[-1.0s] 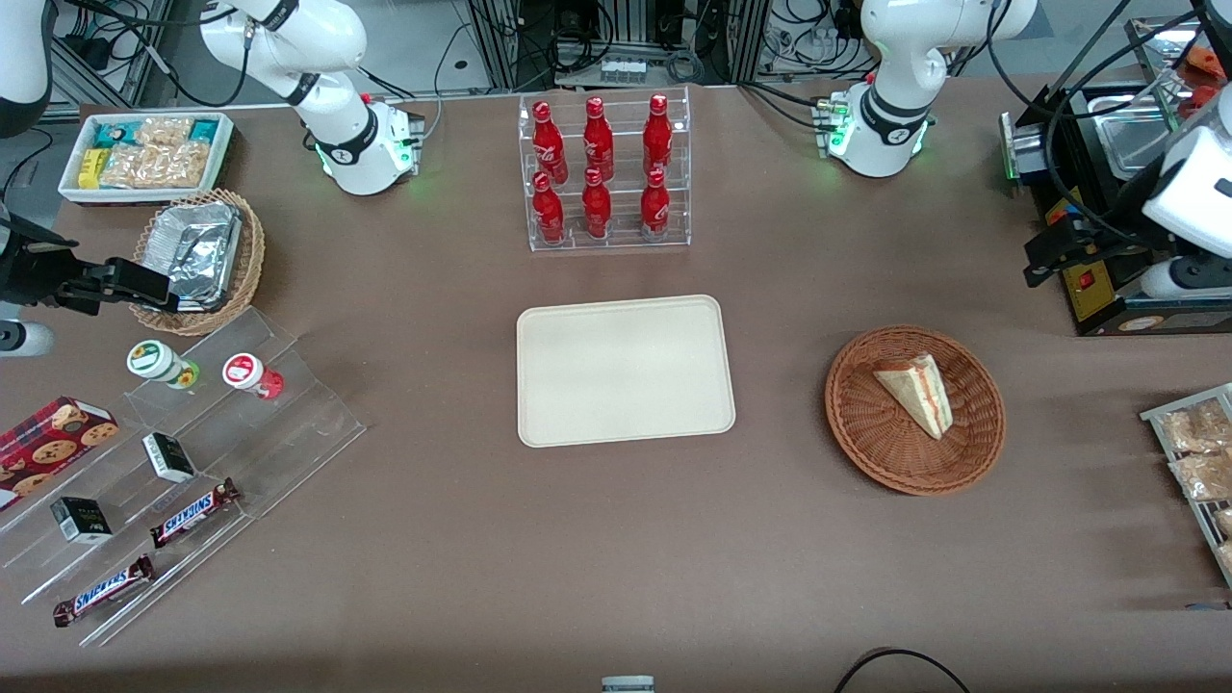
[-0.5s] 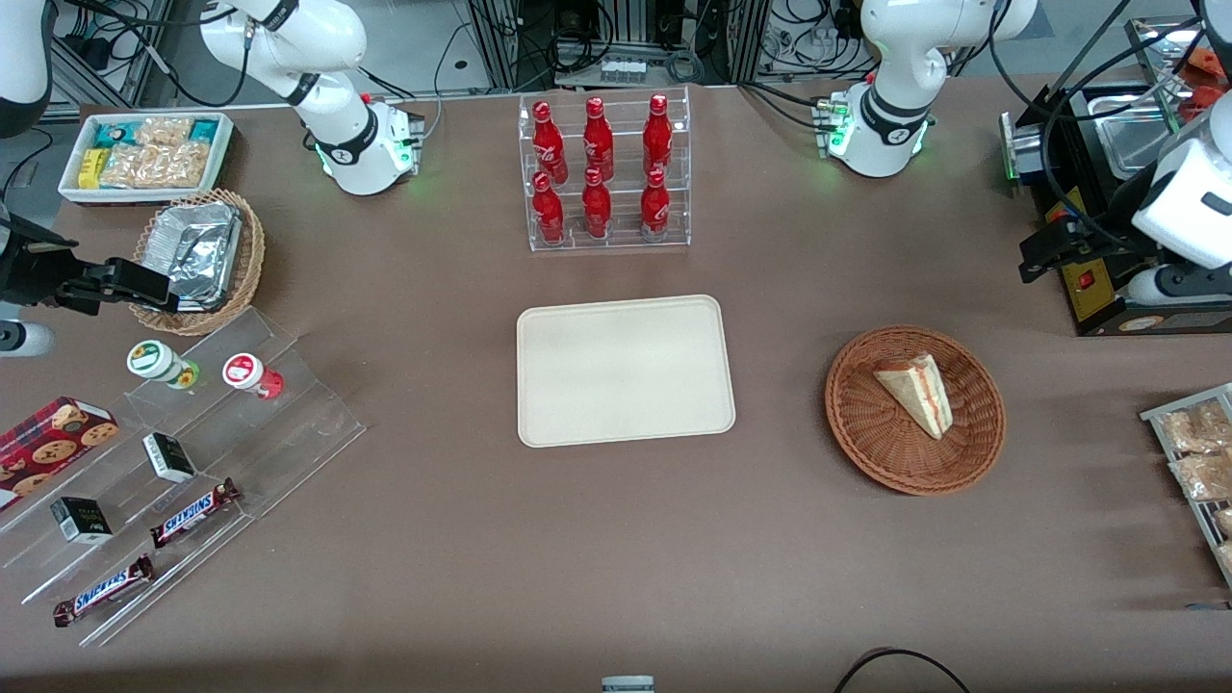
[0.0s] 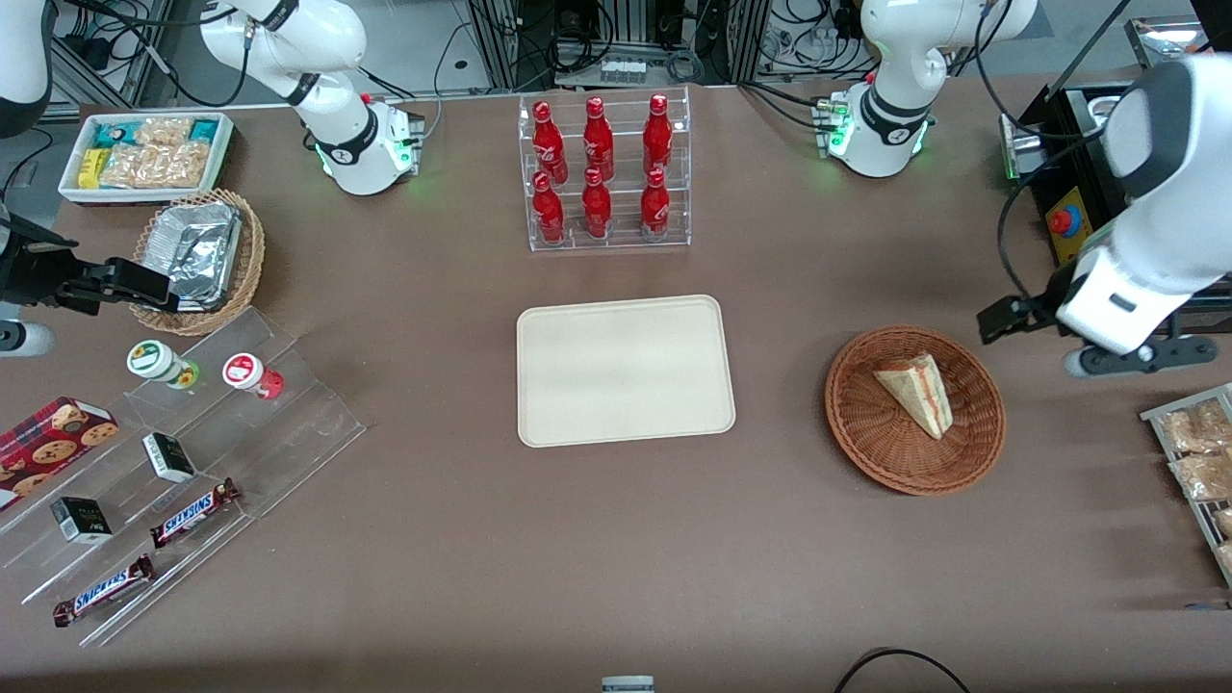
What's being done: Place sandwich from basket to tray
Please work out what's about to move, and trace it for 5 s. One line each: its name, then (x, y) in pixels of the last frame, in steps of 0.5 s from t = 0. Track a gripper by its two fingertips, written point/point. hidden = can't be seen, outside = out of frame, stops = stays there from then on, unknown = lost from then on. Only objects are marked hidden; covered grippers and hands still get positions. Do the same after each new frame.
triangular sandwich: (918, 393) (918, 393) (918, 393) (920, 397) (913, 400) (836, 390) (758, 380) (684, 373) (627, 373) (620, 367) (618, 366)
gripper: (986, 338)/(1055, 329) (932, 382)/(985, 363) (911, 389)/(956, 366) (895, 392)/(936, 370) (905, 390)/(922, 381) (915, 364)/(927, 360) (803, 341)/(815, 339) (664, 342)/(674, 342) (622, 349)/(631, 349) (617, 348)/(626, 349) (608, 352)/(643, 352)

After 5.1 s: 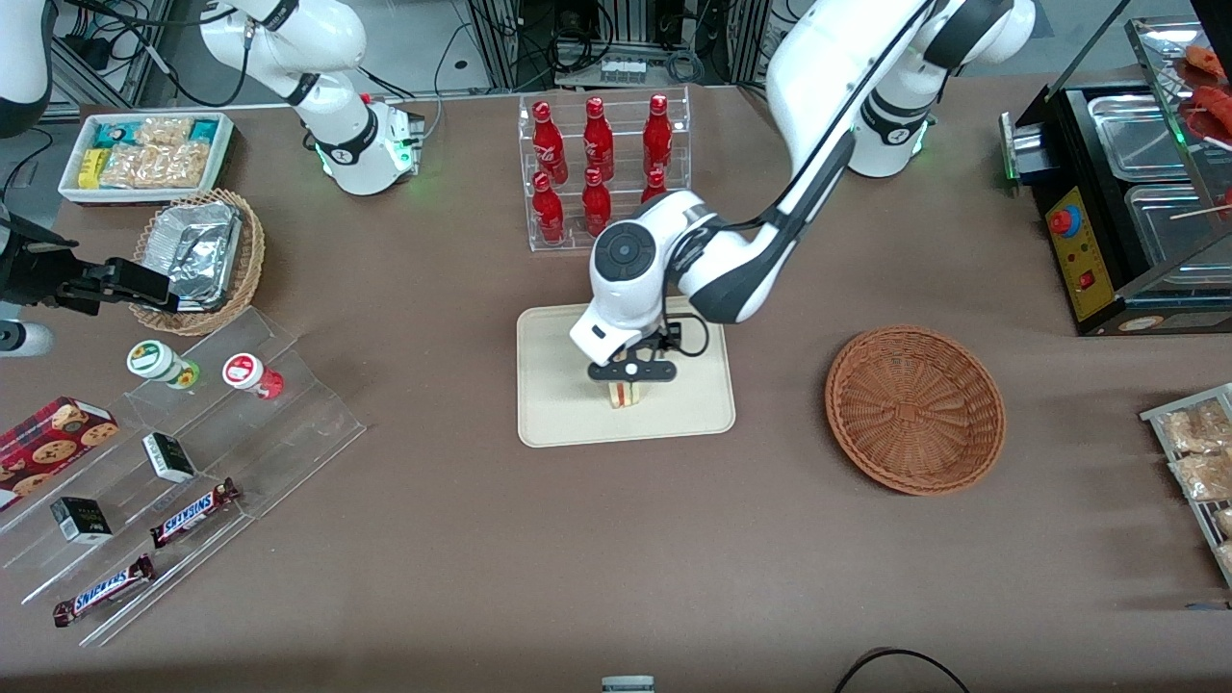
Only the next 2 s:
gripper: (614, 354)/(658, 353) (694, 349)/(757, 336) (841, 322)/(915, 311) (950, 286)/(1028, 286) (1011, 278)/(1090, 277)

